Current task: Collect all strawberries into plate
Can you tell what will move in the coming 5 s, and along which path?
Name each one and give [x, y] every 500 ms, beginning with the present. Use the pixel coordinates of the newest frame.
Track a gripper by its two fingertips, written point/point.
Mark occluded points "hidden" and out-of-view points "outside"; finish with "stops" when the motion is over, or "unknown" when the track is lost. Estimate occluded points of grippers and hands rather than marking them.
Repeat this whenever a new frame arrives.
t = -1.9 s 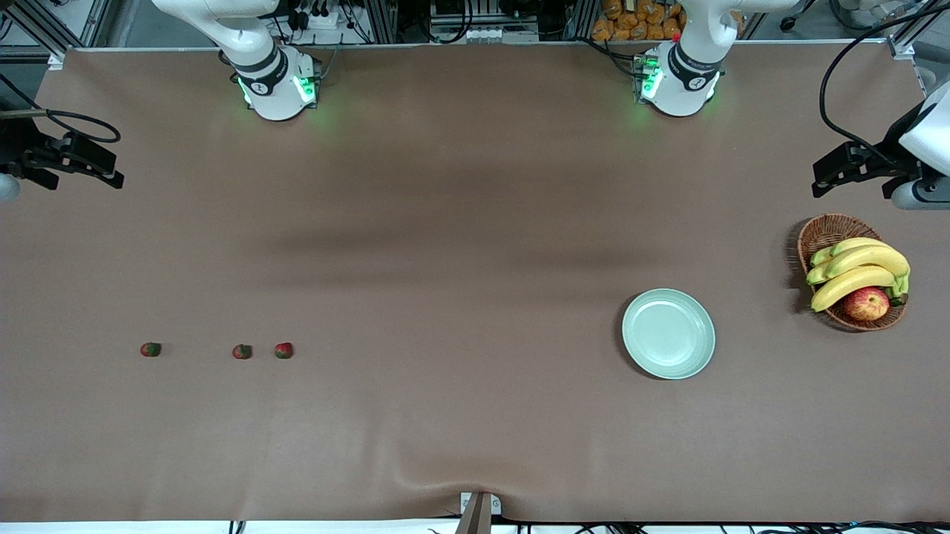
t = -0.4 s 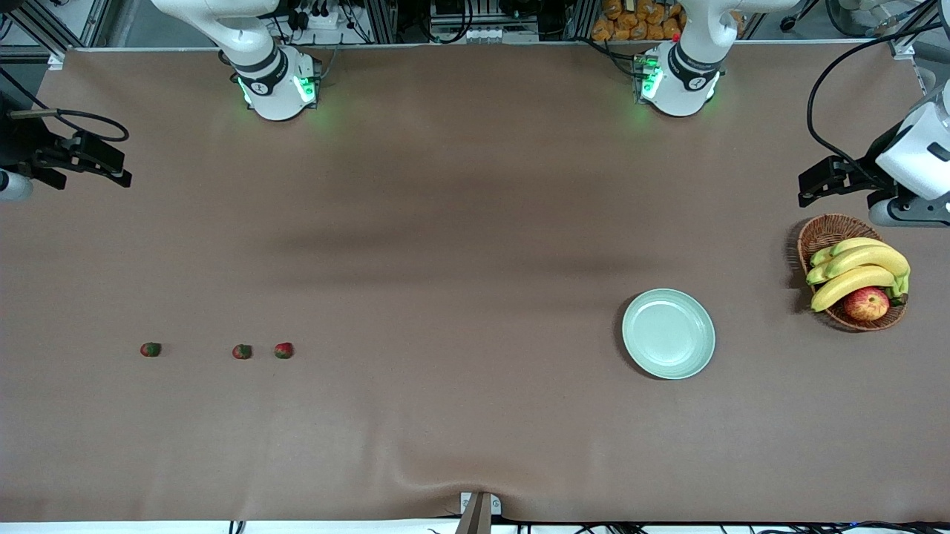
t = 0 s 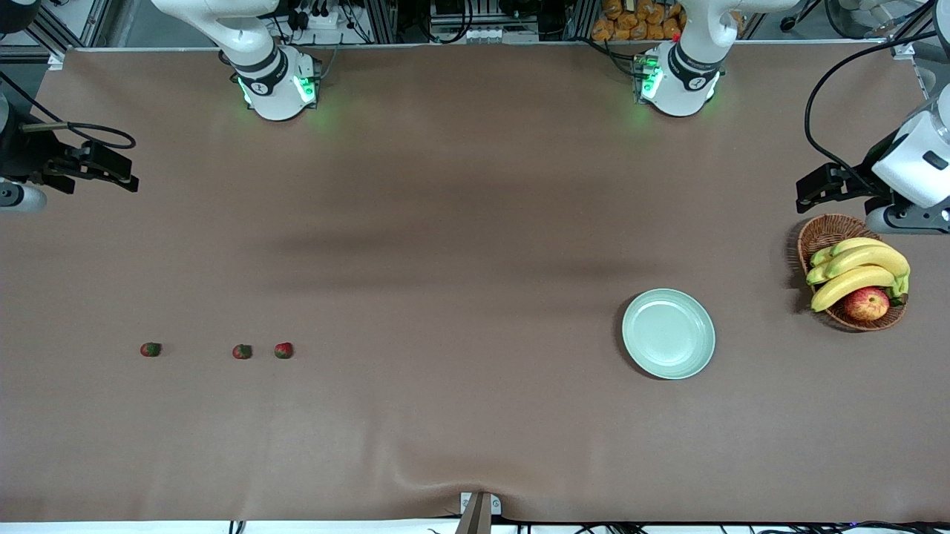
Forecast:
robot's left gripper: [800, 209]/[863, 211] [788, 232]/[849, 233] [765, 240]/[825, 245] [772, 242]/[832, 246] stops
robot's right gripper: [78, 189]/[136, 186] [89, 199]/[146, 196] [134, 247]/[186, 244] [172, 298]/[220, 294] [207, 337]/[250, 338] [239, 334]/[280, 336] [257, 341]/[295, 345] [260, 342]/[298, 347] [263, 343]/[300, 350] [271, 345]/[294, 349] [274, 352]/[287, 353]

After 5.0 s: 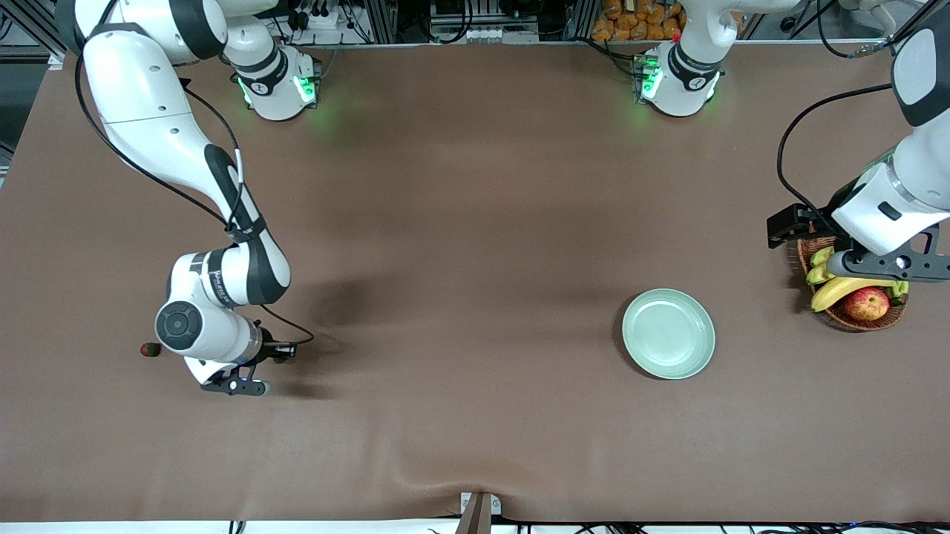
red strawberry: [281, 353] [273, 359] hidden hidden hidden hidden hidden hidden hidden [509, 314] [509, 314]
robot's right gripper: [274, 352]/[287, 353] [267, 360]/[281, 359] [292, 358]/[306, 353] [390, 336]/[403, 329] [480, 304]/[491, 296] [501, 314]/[510, 305] [502, 318]/[510, 308] [498, 322]/[510, 307] [496, 334]/[521, 303] [458, 350]/[490, 319] [393, 358]/[432, 328]

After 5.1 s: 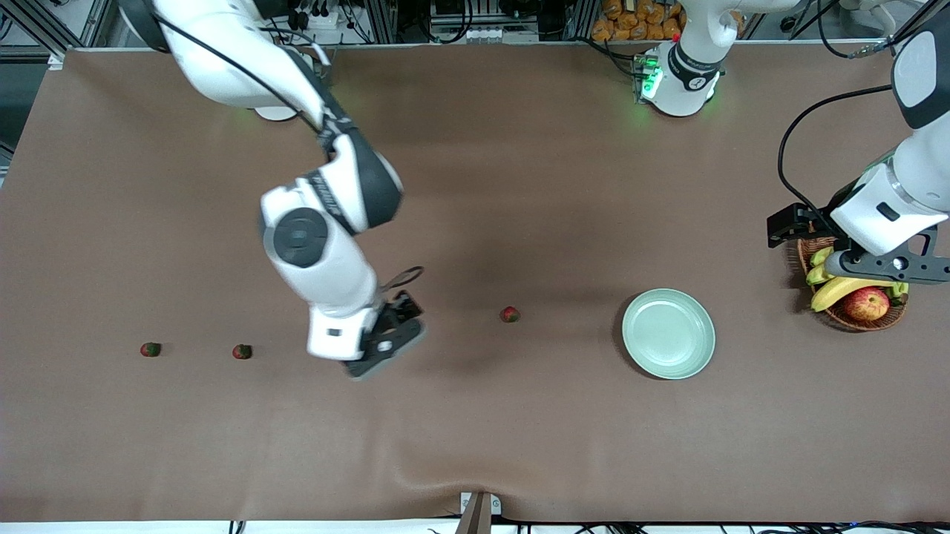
robot's left gripper: [772, 243]/[832, 249] [767, 243]/[827, 248] [745, 242]/[803, 244] [645, 269]/[698, 268] [523, 284]/[566, 274] [497, 307]/[533, 292] [492, 312]/[525, 297] [500, 312]/[519, 304] [511, 324]/[522, 319] [570, 342]/[582, 336] [656, 327]/[670, 324]
robot's right gripper: [367, 358]/[408, 329] [260, 362]/[310, 340] [208, 358]/[257, 344] [210, 348]/[257, 343] [205, 350]/[249, 350] [199, 359]/[242, 357] [197, 363]/[239, 354] [199, 367]/[239, 351] [206, 368]/[245, 353] [215, 364]/[252, 349] [218, 363]/[255, 348]

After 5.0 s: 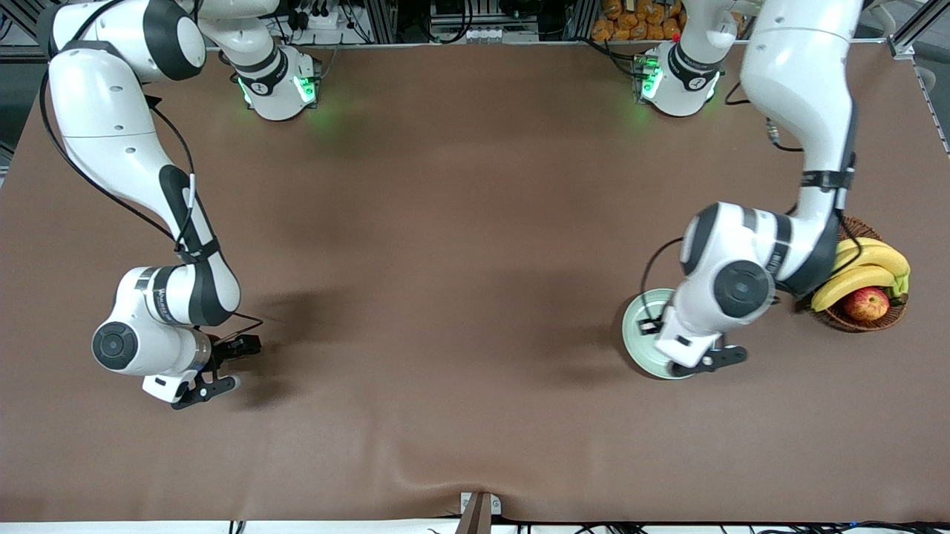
robot's left gripper: [656, 327]/[670, 324] [669, 330]/[695, 322] [708, 310]/[756, 294] [697, 254]/[750, 242] [732, 256]/[790, 255] [766, 255]/[823, 262] [747, 255]/[802, 259] [697, 253]/[750, 250] [625, 271]/[673, 263] [524, 318]/[566, 312] [473, 336]/[508, 334]
robot's right gripper: [218, 363]/[255, 348] [228, 359]/[252, 350] [233, 357]/[247, 351] [228, 360]/[242, 354] [298, 360]/[311, 350] [412, 350]/[422, 337] [475, 335]/[482, 323] [475, 348]/[493, 321] [444, 361]/[471, 326] [324, 377]/[362, 348] [177, 373]/[221, 358]

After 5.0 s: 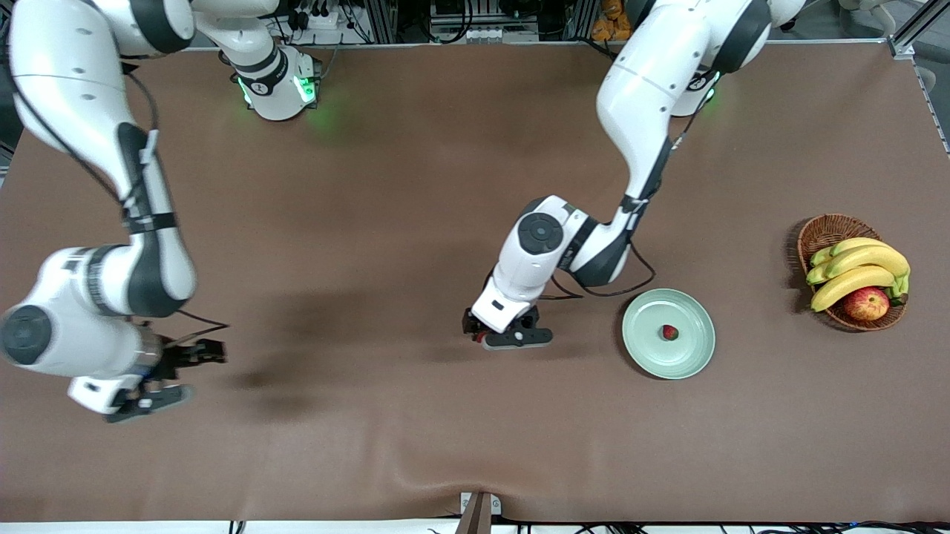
red and green strawberry: [481, 334] hidden hidden hidden hidden hidden hidden [647, 350] stops
robot's left gripper: [473, 336]/[508, 334] [475, 341]/[501, 340] [474, 340]/[495, 340] [466, 337]/[486, 337] [469, 341]/[482, 341] [548, 358]/[563, 355] [650, 343]/[665, 342] [667, 335]/[705, 334] [723, 313]/[775, 311] [754, 283]/[810, 280] [763, 254]/[821, 253]
robot's right gripper: [177, 373]/[221, 358] [108, 351]/[150, 342] [120, 360]/[160, 344] [132, 353]/[169, 338] [131, 355]/[169, 340] [138, 354]/[161, 345] [141, 355]/[157, 349] [151, 372]/[167, 363] [288, 374]/[301, 362] [399, 345]/[410, 332] [471, 324]/[483, 313]

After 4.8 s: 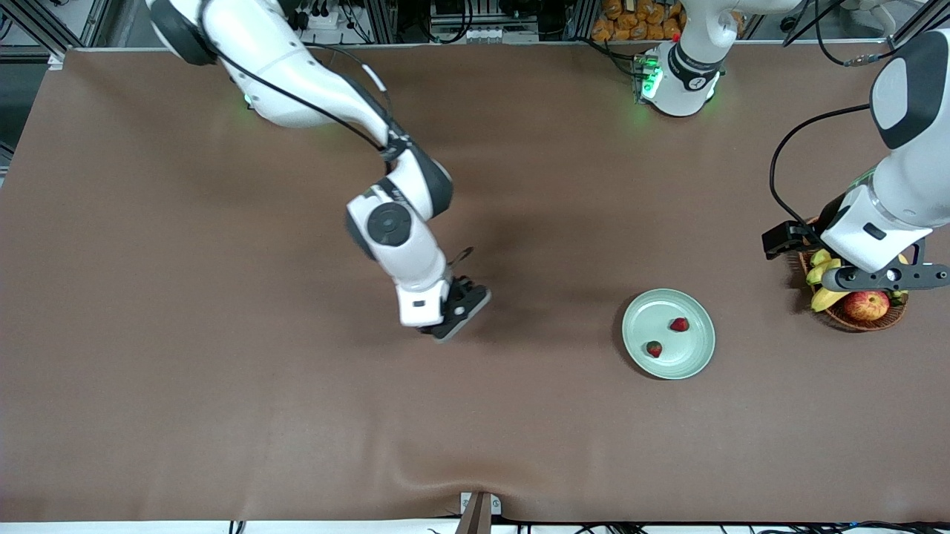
robot's left gripper: [769, 255]/[828, 253] [758, 254]/[816, 253] [747, 252]/[804, 253] [705, 254]/[760, 259] [572, 298]/[617, 310] [491, 305]/[531, 318] [476, 306]/[513, 318] [481, 312]/[506, 321] [491, 326]/[504, 331] [583, 347]/[599, 350] [660, 322]/[675, 322]
robot's right gripper: [448, 329]/[460, 317] [480, 318]/[492, 307] [477, 322]/[505, 299] [443, 345]/[479, 321] [340, 364]/[387, 346] [231, 337]/[285, 324] [136, 284]/[194, 276] [111, 230]/[165, 223] [81, 197]/[137, 193] [77, 190]/[132, 191] [66, 176]/[124, 178]

